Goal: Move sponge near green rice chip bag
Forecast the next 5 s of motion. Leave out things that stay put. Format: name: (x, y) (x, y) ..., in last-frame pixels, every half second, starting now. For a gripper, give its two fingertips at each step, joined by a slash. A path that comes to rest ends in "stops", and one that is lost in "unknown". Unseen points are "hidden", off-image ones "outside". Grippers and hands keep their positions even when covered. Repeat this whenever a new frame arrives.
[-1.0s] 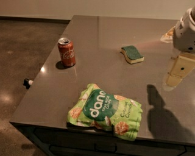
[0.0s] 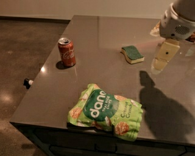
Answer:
green and yellow sponge: (132, 55) (132, 55) (132, 55) (132, 55) (132, 55) (133, 54) (135, 53) (143, 52) (151, 57) (150, 67) (148, 76)
robot gripper: (155, 72)/(151, 34) (143, 66)/(143, 35) (133, 65)/(138, 40) (127, 63)/(137, 43) (125, 62)/(139, 45) (128, 62)/(138, 49) (131, 59)/(137, 51) (141, 59)/(146, 51) (150, 65)/(153, 56) (154, 77)/(155, 64) (155, 88)/(152, 71)

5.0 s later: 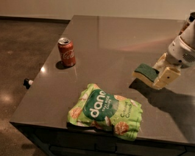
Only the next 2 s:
green and yellow sponge: (148, 76) (146, 82) (148, 87) (152, 87) (151, 87)
robot gripper: (155, 88)/(152, 71) (156, 94)/(148, 75) (159, 98)/(146, 79) (167, 98)/(150, 75) (178, 99)/(151, 64)

